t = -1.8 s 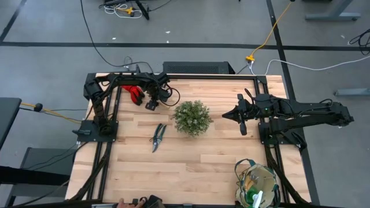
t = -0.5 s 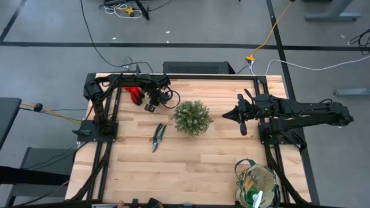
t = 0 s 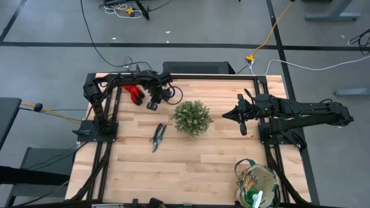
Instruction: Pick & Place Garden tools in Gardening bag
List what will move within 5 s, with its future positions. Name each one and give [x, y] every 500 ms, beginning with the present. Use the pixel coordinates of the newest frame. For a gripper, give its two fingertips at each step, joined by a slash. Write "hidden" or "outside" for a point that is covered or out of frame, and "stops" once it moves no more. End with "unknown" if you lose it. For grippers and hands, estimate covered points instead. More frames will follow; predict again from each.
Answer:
hand rake with wooden handle: hidden hidden hidden [183, 86] [184, 91] [191, 95] [198, 103] [204, 105] stops
robot's left gripper: [160, 100]/[160, 103] [167, 90]/[166, 93] [178, 82]/[178, 85] [183, 85]/[183, 88] [183, 89]/[183, 92] [194, 94]/[194, 97] [200, 102]/[200, 106] [207, 103]/[207, 107] stops
robot's right gripper: [223, 116]/[223, 116] [222, 116]/[222, 116] [222, 114]/[222, 114] [222, 114]/[222, 114] [221, 113]/[221, 113] [221, 110]/[221, 110] [221, 105]/[221, 104] [223, 102]/[223, 94] [216, 102]/[215, 91] [208, 104]/[207, 93] [207, 102]/[206, 94]

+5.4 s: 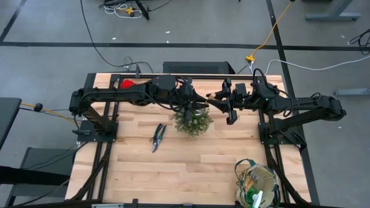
hand rake with wooden handle: [206, 104] [206, 105] [206, 107] [208, 108] [213, 110] [219, 113] [222, 118] [228, 126] [239, 147] [250, 157] [261, 160]
robot's left gripper: [208, 102]/[208, 106] [208, 103]/[208, 107] [208, 102]/[208, 109] [200, 103]/[200, 107] [199, 102]/[199, 102] [190, 103]/[190, 103] [190, 108]/[190, 108] [180, 110]/[180, 110] [177, 117]/[177, 117] [177, 115]/[177, 115] [177, 113]/[177, 114]
robot's right gripper: [207, 100]/[206, 96] [207, 102]/[206, 98] [206, 103]/[206, 99] [208, 106]/[207, 102] [211, 105]/[211, 102] [218, 111]/[218, 109] [219, 115]/[219, 112] [225, 122]/[225, 119] [240, 147]/[238, 145] [254, 157]/[252, 155] [267, 159]/[264, 157]

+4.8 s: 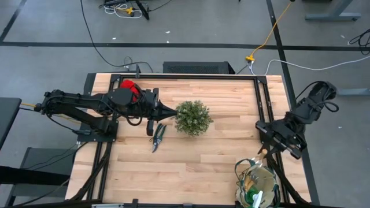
hand rake with wooden handle: [259, 159] [263, 163] [260, 174] [255, 179] [253, 180] [252, 181] stops
robot's right gripper: [263, 158]/[260, 156] [269, 162]/[266, 160] [265, 175]/[262, 173] [259, 180]/[257, 178] [258, 181]/[255, 179] [260, 183]/[254, 178] [260, 183]/[251, 176] [260, 184]/[253, 179] [253, 177]/[252, 176] [244, 164]/[244, 164] [239, 144]/[239, 144]

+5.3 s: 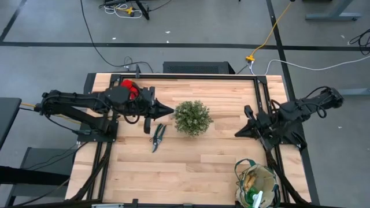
robot's left gripper: [174, 111]/[174, 111] [162, 110]/[162, 111] [156, 126]/[156, 126] [151, 133]/[151, 134] [150, 137]/[149, 139] [150, 131]/[148, 137] [146, 132]/[144, 139] [148, 135]/[146, 140] [150, 136]/[147, 142] stops
robot's right gripper: [235, 136]/[235, 136] [230, 123]/[230, 123] [229, 121]/[229, 121] [226, 122]/[226, 122] [223, 123]/[223, 123] [223, 122]/[223, 122] [222, 121]/[222, 121] [222, 118]/[222, 118] [222, 115]/[222, 115] stops

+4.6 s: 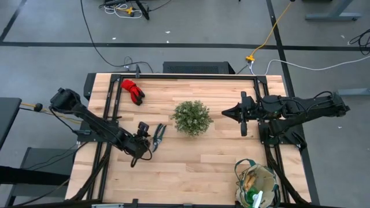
green pruning shears: [158, 137] [158, 137] [158, 137] [158, 137] [158, 137] [158, 137] [158, 137] [158, 138] [157, 140] [158, 146] [160, 151]
robot's left gripper: [150, 136]/[148, 141] [152, 137]/[150, 142] [153, 136]/[151, 141] [153, 135]/[152, 139] [154, 137]/[153, 139] [154, 137]/[153, 139] [153, 139]/[153, 139] [153, 140]/[153, 140] [152, 140]/[152, 141] [153, 140]/[153, 140] [158, 142]/[157, 143]

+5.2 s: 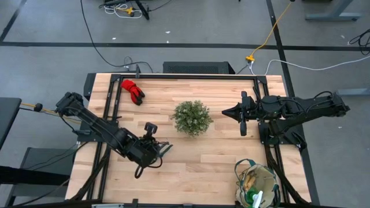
green pruning shears: [161, 151] [160, 152] [165, 150] [174, 144] [169, 138] [177, 125] [180, 121] [174, 124] [182, 120] [178, 121] [181, 118]
robot's left gripper: [158, 143]/[158, 143] [160, 146]/[160, 146] [162, 143]/[162, 144] [164, 140]/[164, 141] [167, 130]/[167, 130] [172, 116]/[172, 116] [175, 112]/[175, 113] [176, 111]/[176, 112] [176, 110]/[176, 111] stops
robot's right gripper: [222, 113]/[222, 113] [222, 112]/[222, 112] [221, 113]/[221, 113] [221, 115]/[221, 115] [223, 114]/[223, 114] [229, 99]/[229, 99] [216, 102]/[216, 95] [201, 116]/[200, 102] [185, 118]/[185, 104] [177, 120]/[177, 107] [175, 116]/[176, 106]

